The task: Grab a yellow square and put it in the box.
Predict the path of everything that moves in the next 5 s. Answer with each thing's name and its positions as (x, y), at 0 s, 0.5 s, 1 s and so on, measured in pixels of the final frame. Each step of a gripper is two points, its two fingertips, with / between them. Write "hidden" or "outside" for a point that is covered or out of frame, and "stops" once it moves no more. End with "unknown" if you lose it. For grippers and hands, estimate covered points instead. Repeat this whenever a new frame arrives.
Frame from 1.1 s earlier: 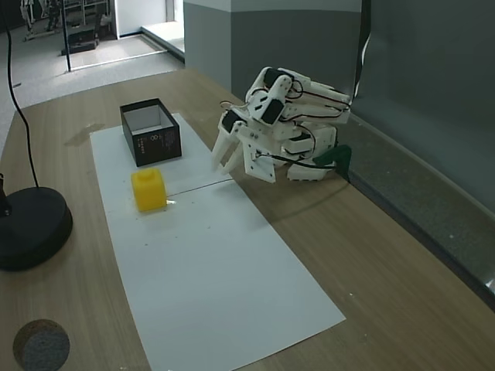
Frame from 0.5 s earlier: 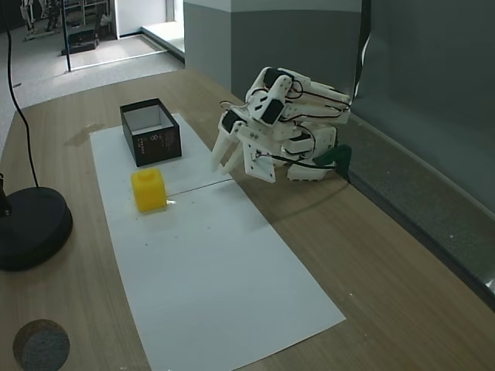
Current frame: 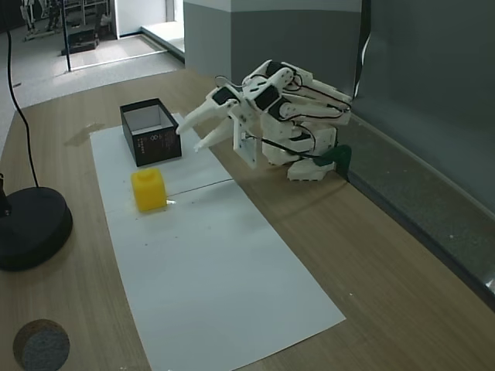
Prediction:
yellow block: (148, 189) (148, 189) (148, 189) (148, 186) (145, 163) (133, 74) (145, 108) (149, 129) stops
gripper: (193, 150)/(179, 135) (200, 155)/(174, 137) (174, 174)/(139, 173) (164, 186)/(132, 190) (144, 164)/(123, 162) (137, 74)/(123, 64) (149, 109)/(135, 103) (133, 106)/(120, 99) (173, 87)/(168, 84) (202, 89)/(201, 88) (192, 122)/(192, 122)

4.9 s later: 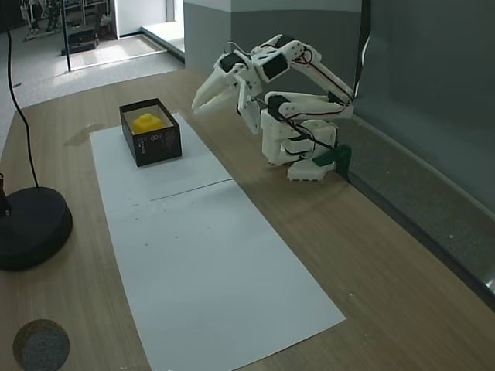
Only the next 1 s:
gripper: (194, 113)/(193, 112) (196, 156)/(195, 156) (222, 173)/(222, 173)

